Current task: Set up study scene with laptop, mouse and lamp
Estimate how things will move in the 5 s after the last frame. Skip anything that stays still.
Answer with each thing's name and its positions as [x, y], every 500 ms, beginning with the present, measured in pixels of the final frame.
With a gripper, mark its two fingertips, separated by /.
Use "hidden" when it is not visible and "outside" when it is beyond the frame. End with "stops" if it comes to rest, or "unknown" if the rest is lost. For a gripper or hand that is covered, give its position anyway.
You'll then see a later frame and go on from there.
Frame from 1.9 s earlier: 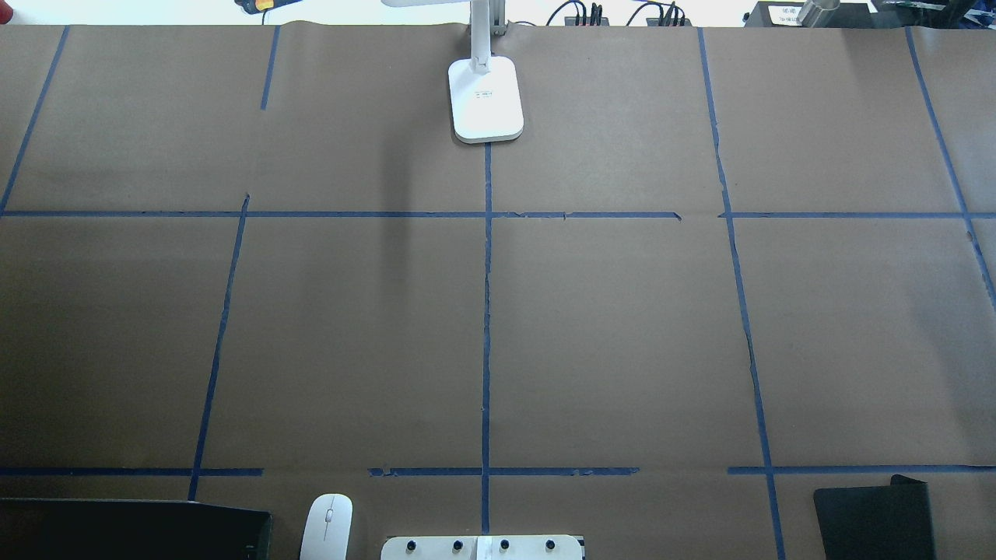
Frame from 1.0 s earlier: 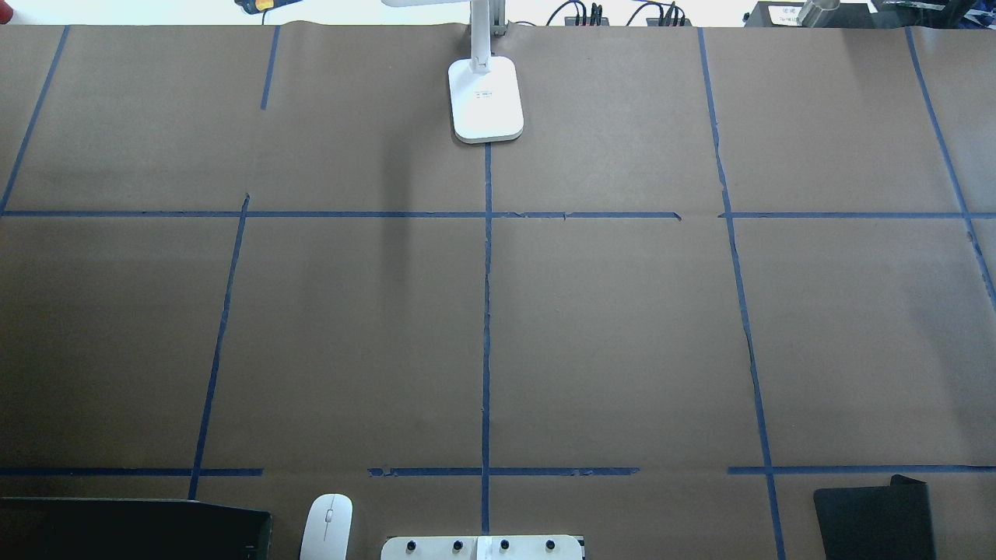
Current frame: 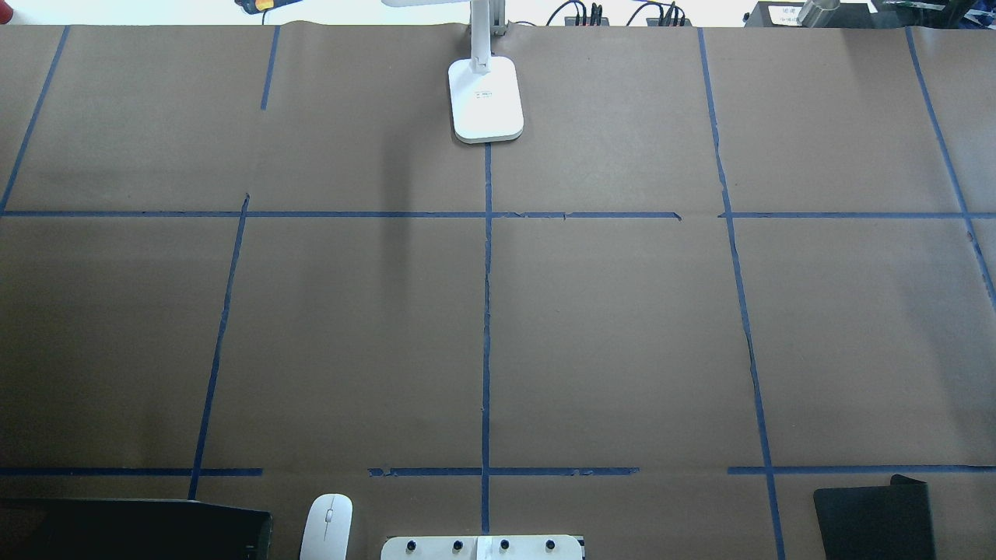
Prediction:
gray open laptop: [135, 532] [135, 532] [135, 532] [135, 532] [135, 532] [135, 532] [146, 521] [161, 489] [186, 427] [216, 356] [265, 257]
robot's left gripper: outside outside/[22, 269] [52, 317]/[57, 382] [61, 391]/[43, 471] [71, 441]/[40, 524] [81, 470]/[59, 526] [81, 490]/[77, 500] [97, 434]/[95, 439] [96, 347]/[94, 351] [168, 250]/[166, 254] [237, 157]/[236, 161]

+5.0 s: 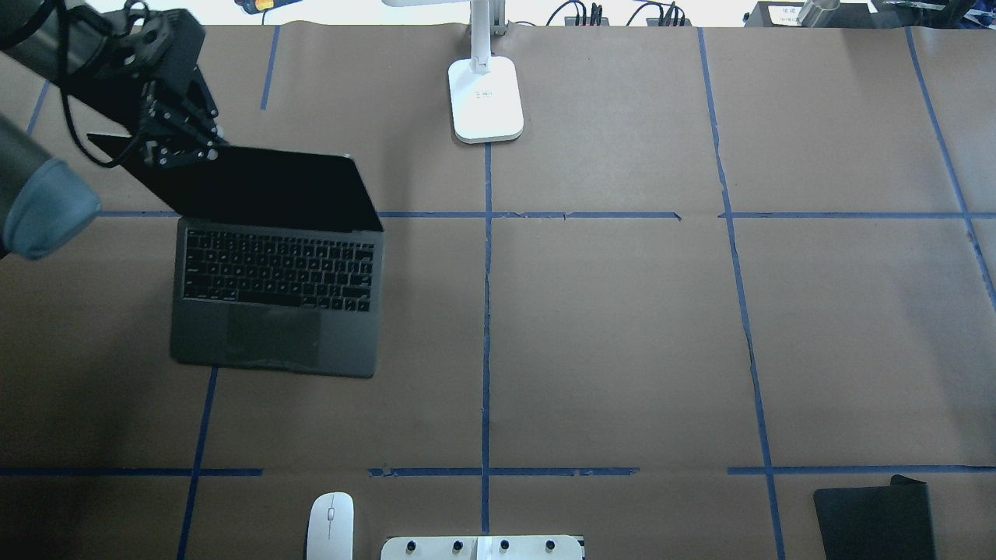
gray open laptop: [266, 255] [332, 233] [397, 210] [422, 205] stops
robot's left gripper: [239, 156]/[238, 159] [333, 110]/[332, 114] [409, 106]/[409, 109] [417, 111]/[417, 114] [412, 103]/[413, 124] [383, 70]/[385, 122] [293, 92]/[298, 156] [200, 146]/[225, 204] [68, 208]/[116, 249] outside outside
robot's right gripper: outside outside outside outside outside outside outside outside outside outside [955, 379]/outside

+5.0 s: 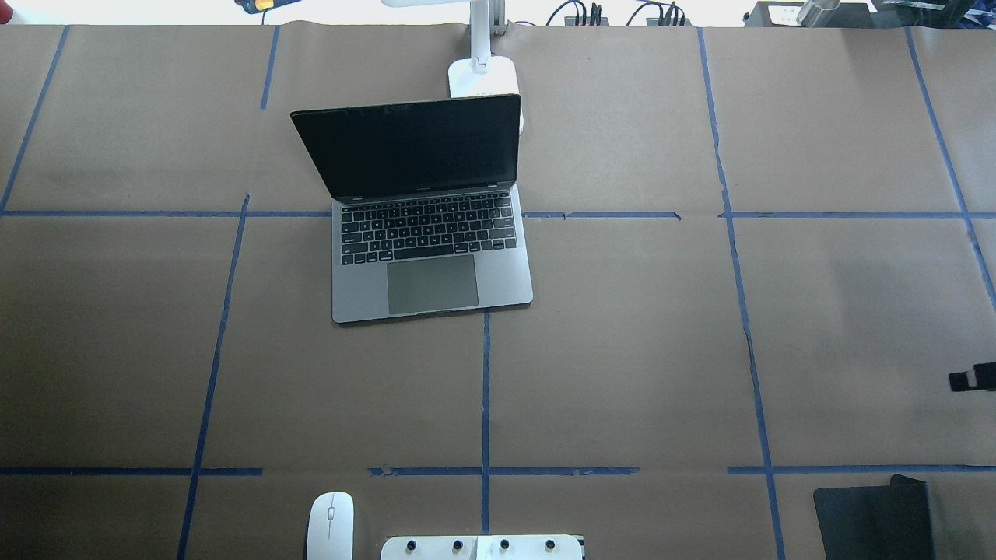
black mouse pad: [876, 526] [876, 526] [876, 526] [876, 526] [873, 527] [869, 526] [842, 502] [784, 450] [712, 381] [639, 308] [612, 266]
robot's right gripper: [954, 380]/outside [926, 431]/[976, 435] [913, 465]/[965, 468] [909, 499]/[961, 498] [904, 511]/[939, 508] [911, 509]/[913, 509] [885, 475]/[886, 475] [829, 415]/[829, 415] [746, 342]/[747, 343] [670, 273]/[670, 273] [647, 220]/[648, 220]

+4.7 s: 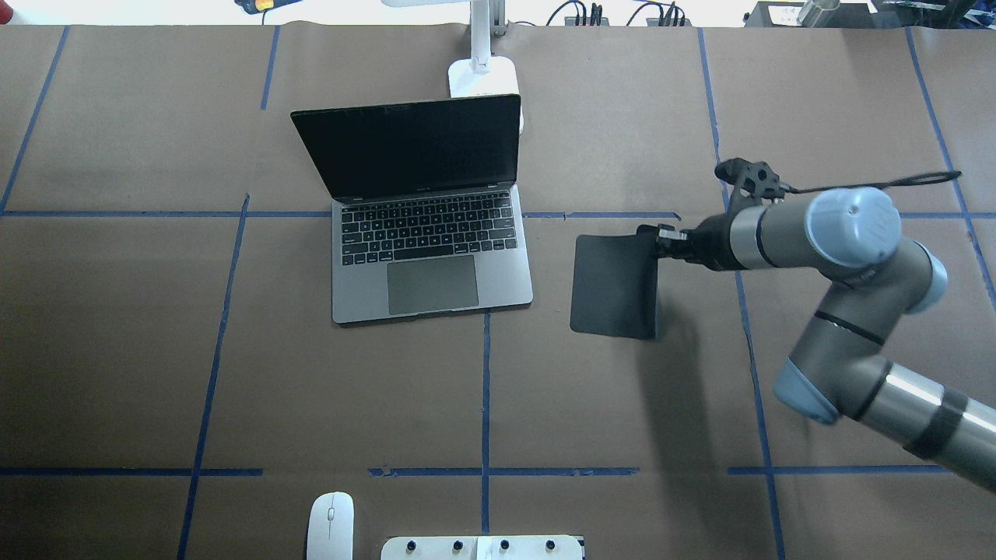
black mouse pad: [615, 285] [611, 257] [610, 236] stops
robot's left gripper: outside outside outside outside outside/[1, 288] [71, 301]/[129, 322] [170, 359]/[234, 367] [241, 451]/[306, 450] [291, 514]/[357, 512] [298, 555]/[365, 557] [297, 542]/[365, 543]
robot's right gripper: [655, 252]/[655, 252] [648, 211]/[649, 212] [652, 209]/[657, 210] [689, 189]/[736, 196] [805, 183]/[862, 174] [992, 195]/outside outside outside stops

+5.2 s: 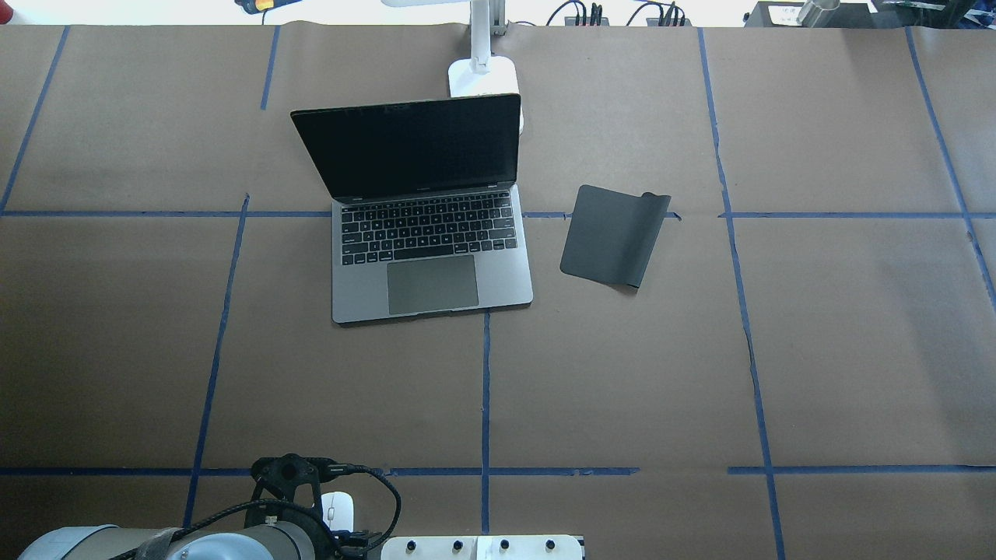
white computer mouse: [330, 530] [330, 530] [330, 530] [331, 529] [336, 520] [353, 479] [404, 409] [458, 350] [517, 315] [587, 273] [628, 252]
robot's left gripper: [297, 537]/[364, 538] [296, 537]/[363, 537] [297, 539]/[360, 540] [308, 540]/[351, 540] [312, 528]/[356, 528] [331, 481]/[376, 481] [377, 410]/[423, 411] [437, 347]/[480, 348] [498, 312]/[540, 313] [565, 274]/[604, 273] [609, 254]/[647, 252]

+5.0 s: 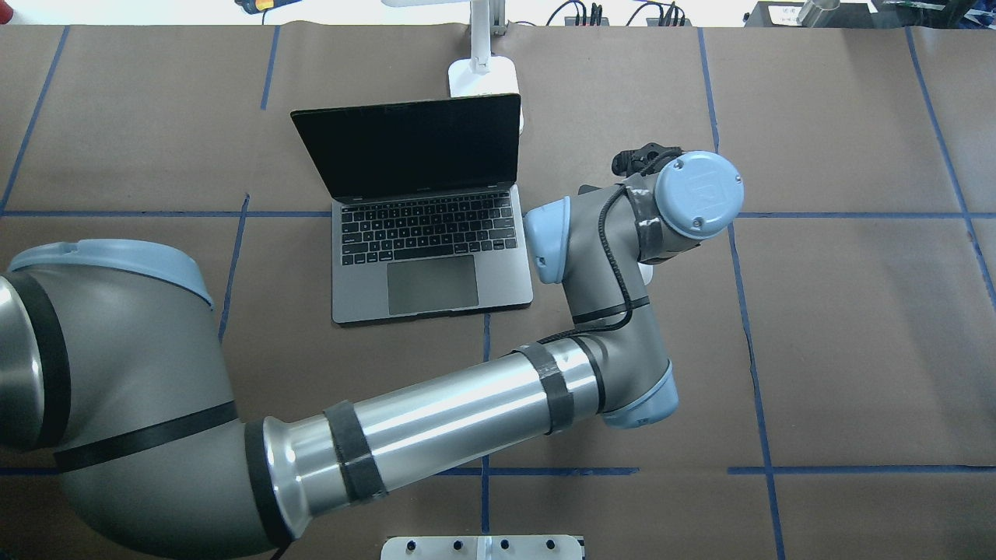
robot's left gripper: [609, 254]/[648, 251] [610, 256]/[646, 252] [606, 258]/[652, 252] [613, 255]/[671, 249] [579, 248]/[639, 246] [487, 253]/[549, 260] [355, 234]/[415, 253] [186, 187]/[242, 215] [18, 175]/[76, 202] outside outside

